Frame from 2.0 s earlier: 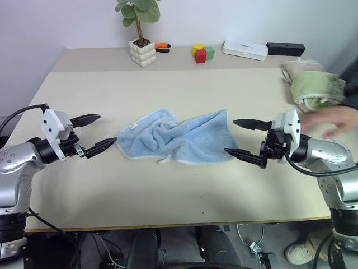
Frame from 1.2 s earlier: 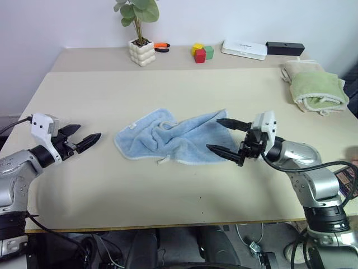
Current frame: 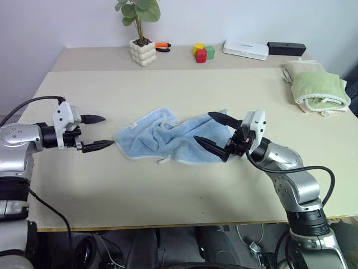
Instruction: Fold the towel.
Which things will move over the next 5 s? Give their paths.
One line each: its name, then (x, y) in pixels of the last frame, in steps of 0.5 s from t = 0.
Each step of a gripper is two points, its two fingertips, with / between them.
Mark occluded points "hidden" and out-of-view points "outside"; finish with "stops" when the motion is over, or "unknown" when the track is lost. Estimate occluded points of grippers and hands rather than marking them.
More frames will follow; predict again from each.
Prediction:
light blue towel: (178, 138) (178, 138) (179, 139) (181, 138) (178, 137) (178, 137) (177, 137) (157, 103) (137, 69) (156, 108) (170, 135)
left gripper: (106, 119)/(115, 142) (108, 136)/(122, 143) (118, 137)/(124, 137) (128, 138)/(129, 140) (116, 117)/(117, 118) (123, 122)/(124, 123) (117, 124)/(119, 126) (93, 89)/(94, 91) (68, 54)/(69, 56) (81, 108)/(82, 110) (87, 147)/(88, 149)
right gripper: (208, 113)/(194, 136) (209, 110)/(194, 133) (208, 108)/(192, 131) (209, 110)/(194, 133) (232, 134)/(227, 162) (228, 138)/(234, 163) (227, 146)/(229, 150) (227, 105)/(228, 108) (227, 64)/(227, 67) (235, 123)/(235, 126) (250, 157)/(251, 161)

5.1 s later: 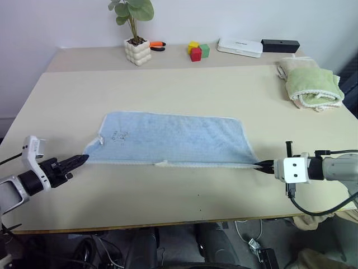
light blue towel: (172, 141) (173, 144) (175, 146) (176, 148) (176, 149) (175, 149) (174, 148) (171, 154) (174, 155) (178, 149) (180, 145)
left gripper: (88, 155)/(89, 156) (86, 155)/(87, 157) (85, 156)/(86, 157) (67, 151)/(88, 161) (89, 152)/(99, 174) (98, 157)/(104, 178) (97, 170)/(99, 179) (93, 182)/(94, 186) (100, 163)/(102, 166) (106, 142)/(108, 146) (110, 136)/(112, 142)
right gripper: (253, 164)/(254, 168) (254, 164)/(255, 169) (253, 163)/(256, 168) (252, 163)/(255, 167) (250, 164)/(253, 168) (250, 164)/(253, 169) (252, 165)/(254, 169) (257, 167)/(258, 172) (253, 159)/(255, 164) (251, 140)/(253, 145) (250, 132)/(250, 139)

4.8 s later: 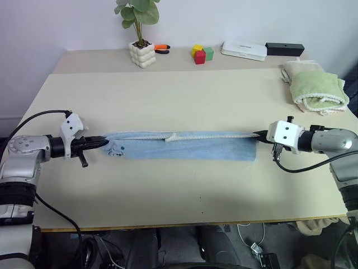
left gripper: (107, 138)/(109, 141) (113, 133)/(116, 143) (102, 126)/(114, 139) (88, 112)/(104, 121) (140, 94)/(145, 96) (171, 124)/(172, 126) (126, 136)/(128, 137) (99, 134)/(100, 136) (89, 143)/(100, 150) (79, 152)/(100, 165) (87, 142)/(105, 156)
right gripper: (252, 133)/(254, 137) (246, 131)/(244, 142) (249, 124)/(242, 145) (246, 112)/(234, 132) (223, 111)/(219, 116) (210, 127)/(209, 128) (220, 132)/(218, 133) (220, 132)/(218, 134) (214, 128)/(212, 129) (208, 123)/(205, 125) (207, 123)/(199, 134)

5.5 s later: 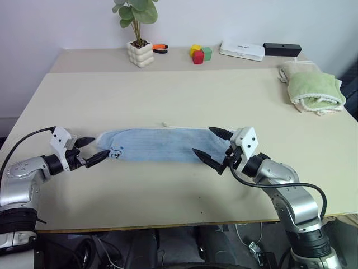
light blue towel: (175, 145) (176, 145) (177, 145) (170, 145) (166, 146) (164, 147) stops
left gripper: (95, 138)/(110, 151) (101, 143)/(113, 155) (104, 146)/(108, 150) (91, 143)/(93, 145) (70, 129)/(81, 136) (53, 113)/(73, 123) (72, 129)/(91, 139) (90, 139)/(99, 144) (90, 139)/(92, 140) (81, 138)/(91, 142) (69, 105)/(74, 107)
right gripper: (209, 128)/(192, 149) (210, 128)/(193, 148) (208, 129)/(191, 149) (207, 130)/(190, 150) (207, 129)/(190, 149) (207, 126)/(190, 147) (207, 126)/(191, 147) (208, 127)/(191, 147) (207, 128)/(190, 148) (205, 129)/(189, 149) (208, 119)/(192, 134)

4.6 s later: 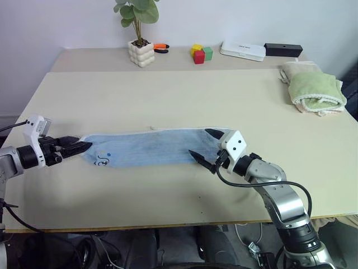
light blue towel: (162, 147) (163, 147) (161, 147) (162, 147) (162, 147) (161, 147) (159, 147) (155, 147) (175, 146) (192, 148) (177, 150)
left gripper: (80, 138)/(92, 143) (66, 96)/(70, 98) (146, 109)/(147, 110) (126, 133)/(128, 135) (114, 130)/(128, 134) (115, 111)/(131, 129) (123, 117)/(136, 137) (119, 115)/(134, 134) (117, 111)/(133, 129) (120, 110)/(136, 129) (123, 115)/(137, 136)
right gripper: (205, 129)/(189, 150) (209, 116)/(192, 130) (197, 122)/(196, 123) (220, 127)/(218, 128) (236, 136)/(224, 136) (256, 156)/(235, 154) (241, 154)/(223, 147) (229, 140)/(227, 141) (253, 140)/(251, 141) (245, 124)/(243, 126) (183, 144)/(181, 147)

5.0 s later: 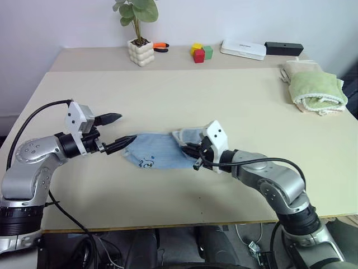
light blue towel: (177, 150) (177, 150) (177, 150) (175, 149) (179, 149) (182, 149) (183, 149) (157, 141) (182, 143) (187, 145) (190, 146)
left gripper: (123, 115)/(137, 136) (122, 116)/(137, 136) (123, 123)/(137, 141) (128, 152)/(140, 159) (136, 162)/(142, 161) (144, 143)/(149, 142) (145, 145)/(147, 145) (123, 127)/(124, 128) (192, 139)/(194, 141) (195, 138)/(202, 145) (192, 129)/(205, 142)
right gripper: (183, 144)/(181, 147) (189, 119)/(180, 127) (196, 119)/(190, 124) (198, 138)/(193, 144) (213, 112)/(197, 132) (220, 112)/(208, 137) (225, 110)/(210, 134) (245, 122)/(233, 147) (239, 117)/(226, 141) (240, 119)/(226, 143) (240, 123)/(226, 146)

